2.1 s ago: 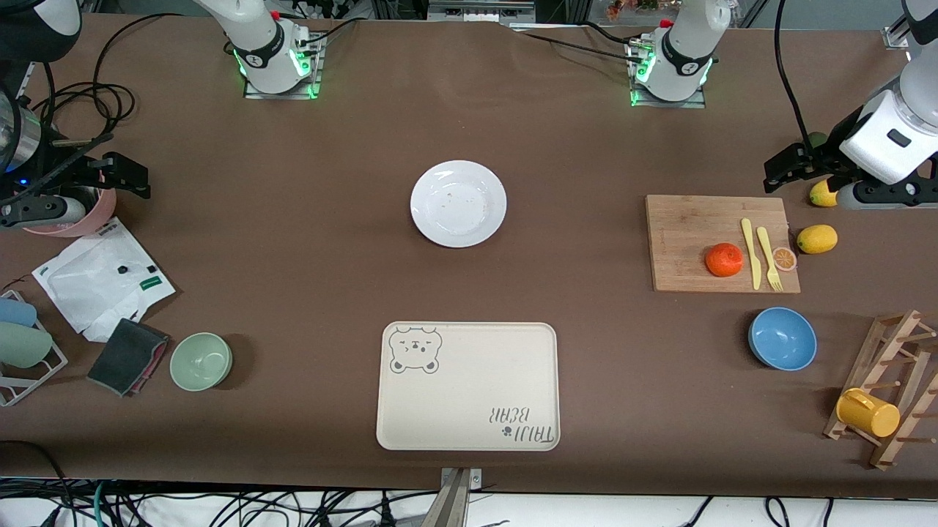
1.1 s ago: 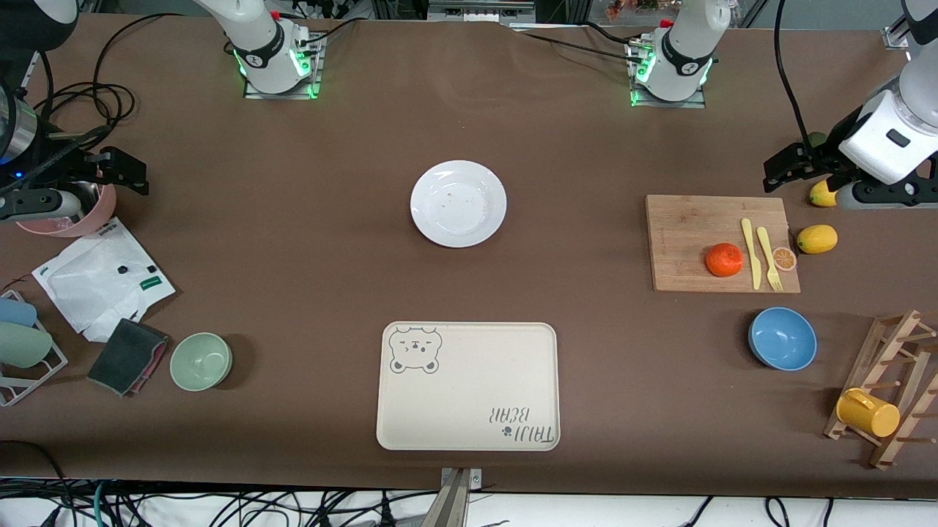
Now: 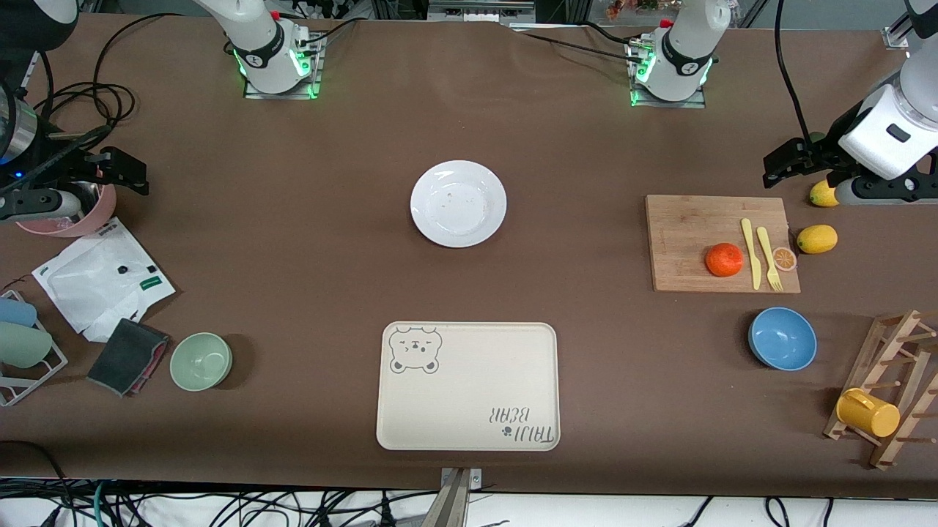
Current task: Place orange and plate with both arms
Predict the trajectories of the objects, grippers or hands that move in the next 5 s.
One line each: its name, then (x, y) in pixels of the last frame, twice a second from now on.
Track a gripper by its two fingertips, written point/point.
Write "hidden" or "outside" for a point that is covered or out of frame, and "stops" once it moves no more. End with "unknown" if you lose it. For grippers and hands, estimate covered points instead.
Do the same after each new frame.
orange fruit: (724, 259) (724, 259) (724, 259) (724, 259) (724, 259) (724, 259) (724, 259) (724, 259) (724, 259) hidden (652, 247)
robot's left gripper: (767, 182)/(825, 182) (767, 182)/(825, 182) (763, 193)/(819, 192) (727, 232)/(775, 236) (721, 253)/(762, 266) (707, 247)/(745, 264) (705, 246)/(741, 265) (712, 251)/(748, 270) (715, 252)/(747, 269) (696, 252)/(727, 267) (616, 234)/(650, 245)

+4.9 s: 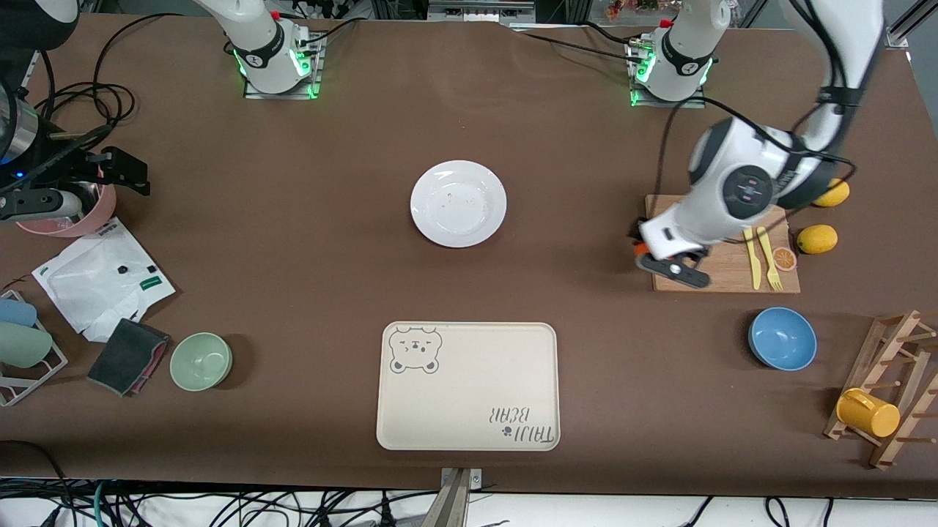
orange fruit: (652, 247) hidden hidden hidden hidden (459, 202) stops
robot's left gripper: (634, 240)/(668, 252) (516, 189)/(551, 190) (455, 183)/(487, 180) (446, 197)/(476, 194) (442, 209)/(480, 205) (522, 227)/(567, 223) (622, 224)/(674, 229) (673, 203)/(729, 212) (752, 199)/(808, 213) (765, 175)/(825, 186) (764, 172)/(823, 182)
robot's right gripper: (85, 195)/(145, 190) (85, 195)/(145, 190) (84, 195)/(144, 190) (82, 195)/(142, 190) (97, 196)/(155, 191) (159, 206)/(209, 196) (237, 238)/(276, 228) (323, 239)/(351, 229) (368, 221)/(388, 213) (396, 219)/(415, 209) (407, 220)/(423, 210)

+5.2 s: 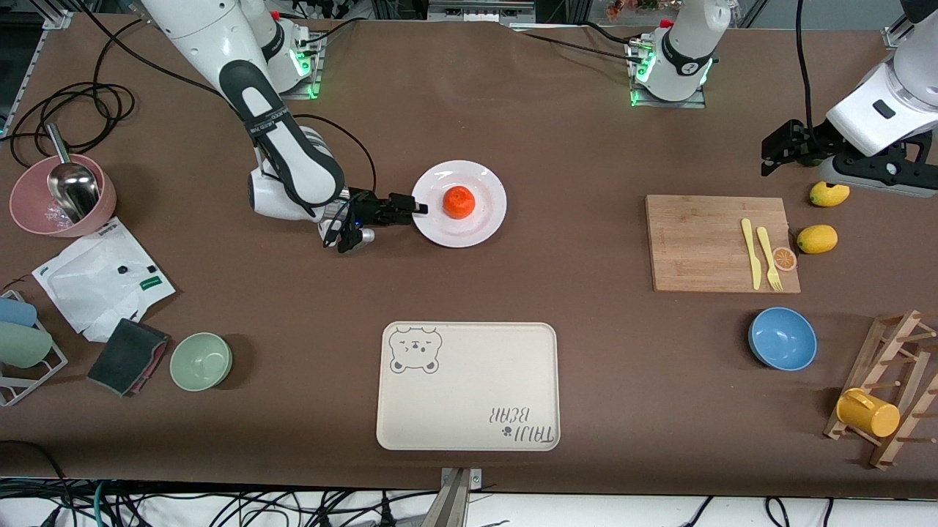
orange fruit: (459, 202) (459, 202) (459, 202) (460, 205) (468, 221) (476, 237) (482, 280) (484, 335) (476, 361) stops
white plate: (459, 203) (459, 203) (459, 203) (460, 206) (465, 219) (471, 232) (477, 271) (480, 325) (470, 351) stops
robot's right gripper: (411, 219)/(427, 209) (415, 218)/(428, 209) (418, 216)/(428, 209) (423, 215)/(429, 211) (427, 213)/(428, 212) (432, 229)/(432, 229) (437, 277)/(438, 277) (440, 333)/(440, 333) (432, 354)/(433, 353) (427, 356)/(430, 355) (417, 364)/(427, 358)

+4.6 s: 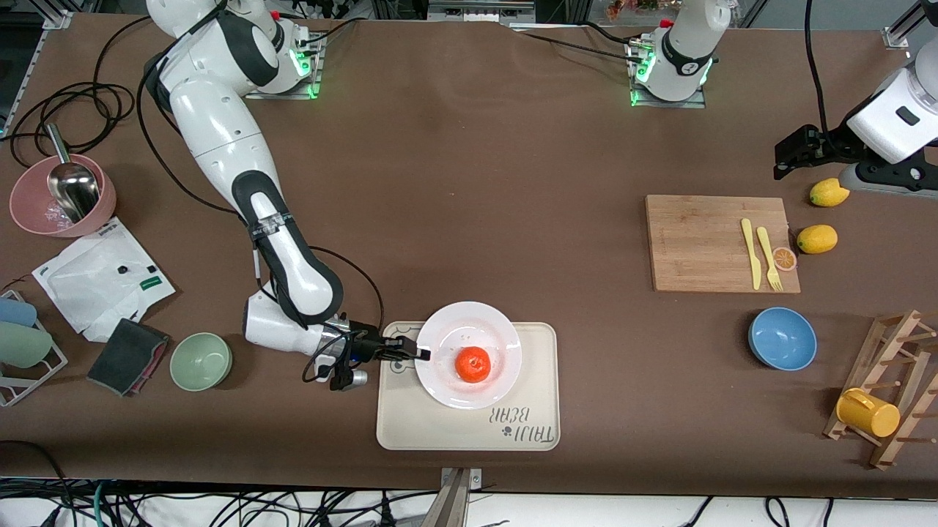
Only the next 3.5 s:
robot's right gripper: (427, 357)/(430, 356) (413, 366)/(426, 359) (368, 351)/(388, 335) (244, 248)/(273, 231) (153, 188)/(203, 175) (123, 185)/(176, 174) (112, 178)/(167, 170) (112, 183)/(169, 175)

